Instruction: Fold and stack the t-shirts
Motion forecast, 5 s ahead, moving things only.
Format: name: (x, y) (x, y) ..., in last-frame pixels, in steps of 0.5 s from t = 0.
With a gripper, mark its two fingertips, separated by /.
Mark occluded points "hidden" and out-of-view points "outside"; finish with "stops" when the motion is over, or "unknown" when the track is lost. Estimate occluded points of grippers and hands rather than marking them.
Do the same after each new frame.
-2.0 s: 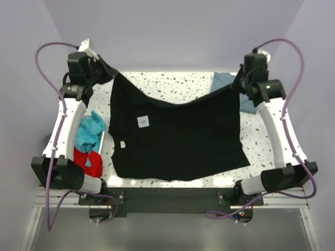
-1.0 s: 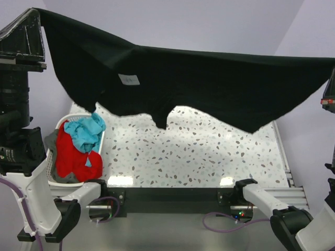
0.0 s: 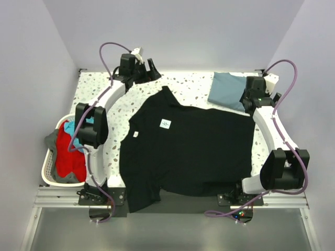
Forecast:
black t-shirt: (183, 149) (183, 149) (183, 149) (183, 140) (183, 131) (183, 131) (183, 131) (184, 128) (186, 119) stops
robot's left gripper: (148, 78)/(161, 75) (144, 101)/(157, 98) (145, 121)/(158, 117) (146, 114)/(158, 109) (146, 101)/(159, 97) (140, 95)/(154, 92) (134, 130)/(149, 128) (135, 124)/(149, 121) (139, 107)/(153, 105) (138, 101)/(153, 99) (120, 115)/(136, 113)
robot's right gripper: (251, 100)/(268, 108) (227, 116)/(243, 124) (217, 128)/(232, 137) (215, 124)/(229, 132) (213, 113)/(227, 121) (210, 111)/(225, 119) (203, 139)/(218, 146) (202, 136)/(217, 143) (203, 123)/(218, 131) (203, 117)/(217, 125) (207, 112)/(222, 120)

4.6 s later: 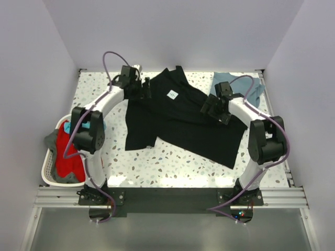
robot's left gripper: (135, 97)/(150, 96) (118, 126)/(133, 125) (120, 144)/(129, 143) (122, 147)/(129, 146) (126, 148)/(128, 147) (128, 145)/(128, 145) (124, 126)/(124, 126) (119, 124)/(119, 124) (120, 124)/(120, 124) (120, 124)/(120, 124) (117, 123)/(117, 123)
robot's right gripper: (203, 115)/(218, 123) (209, 115)/(224, 123) (213, 126)/(229, 135) (214, 129)/(230, 138) (215, 131)/(230, 140) (214, 145)/(230, 154) (218, 153)/(233, 162) (221, 163)/(234, 172) (226, 167)/(231, 171) (227, 169)/(227, 169) (224, 168)/(224, 168)

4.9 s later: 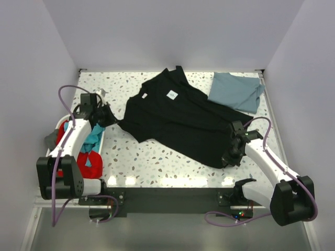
robot's left gripper: (118, 122)/(118, 122) (115, 127)/(115, 127) (112, 131)/(112, 131) (123, 120)/(123, 120) (136, 101)/(136, 101) (140, 91)/(140, 91) (142, 85)/(142, 85) (143, 85)/(143, 84) (135, 92)/(148, 88) (127, 111)/(140, 107) (122, 113)/(135, 110)
robot's right gripper: (225, 166)/(225, 166) (224, 172)/(224, 172) (223, 177)/(223, 177) (220, 174)/(220, 174) (224, 160)/(224, 160) (231, 154)/(231, 154) (235, 152)/(235, 152) (237, 149)/(237, 149) (235, 130)/(247, 140) (231, 149)/(244, 159) (231, 154)/(243, 163)

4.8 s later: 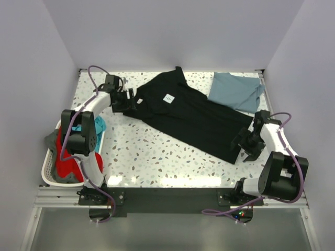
robot's left gripper: (124, 111)/(137, 108) (124, 114)/(135, 111) (129, 113)/(133, 112) (129, 105)/(129, 105) (123, 107)/(127, 106) (129, 102)/(134, 101) (146, 107)/(152, 106) (146, 110)/(152, 110) (148, 105)/(153, 105) stops
robot's right gripper: (231, 150)/(244, 160) (228, 155)/(239, 164) (228, 159)/(234, 163) (230, 161)/(230, 161) (231, 165)/(231, 165) (228, 158)/(239, 163) (228, 144)/(240, 151) (227, 147)/(239, 154) (226, 147)/(238, 154) stops

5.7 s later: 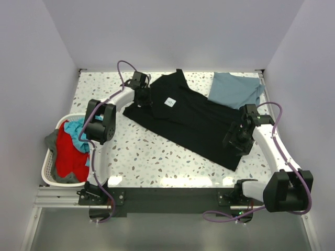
robot's left gripper: (151, 105)/(152, 105) (155, 100)/(155, 100) (155, 101)/(161, 99) (152, 111)/(158, 109) (153, 112)/(160, 110) (156, 113)/(162, 112) (157, 114)/(162, 114) (158, 115)/(161, 114) (165, 111)/(165, 111) (162, 112)/(163, 112) (154, 114)/(159, 114)

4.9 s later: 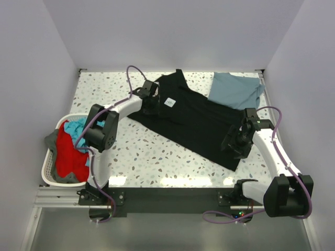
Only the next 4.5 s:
robot's left gripper: (154, 114)/(159, 113) (154, 114)/(160, 114) (157, 117)/(161, 117) (160, 114)/(160, 114) (171, 106)/(171, 106) (176, 110)/(176, 110) (180, 112)/(180, 112) (174, 110)/(187, 114) (153, 92)/(167, 91) (145, 106)/(158, 103)
robot's right gripper: (222, 149)/(234, 157) (222, 150)/(234, 158) (222, 151)/(233, 158) (222, 151)/(233, 158) (222, 151)/(233, 158) (222, 151)/(234, 159) (222, 151)/(234, 159) (222, 151)/(234, 158) (216, 139)/(228, 146) (203, 139)/(215, 143)

